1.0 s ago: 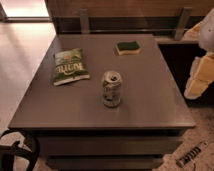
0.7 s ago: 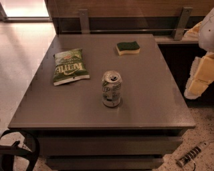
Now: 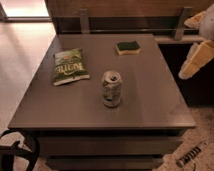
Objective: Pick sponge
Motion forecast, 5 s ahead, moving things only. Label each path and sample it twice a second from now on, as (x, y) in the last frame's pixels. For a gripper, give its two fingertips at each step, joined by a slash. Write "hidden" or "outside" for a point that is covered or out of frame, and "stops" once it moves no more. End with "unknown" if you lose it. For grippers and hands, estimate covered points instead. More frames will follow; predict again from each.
robot gripper: (182, 76)/(186, 23) (178, 70)/(189, 21) (174, 63)/(191, 20) (168, 58)/(190, 20) (159, 54)/(179, 21) (150, 53)/(170, 25) (142, 56)/(162, 32) (138, 57)/(156, 35) (134, 56)/(151, 36) (130, 55)/(145, 39) (127, 54)/(138, 42)

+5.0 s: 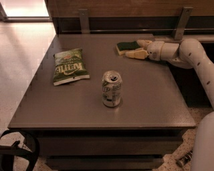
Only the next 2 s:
green and yellow sponge: (128, 48) (126, 48) (125, 48) (126, 46) (129, 41)
robot gripper: (127, 54)/(138, 42) (125, 52)/(134, 42) (125, 52)/(133, 43) (126, 50)/(134, 41) (129, 45)/(137, 35)

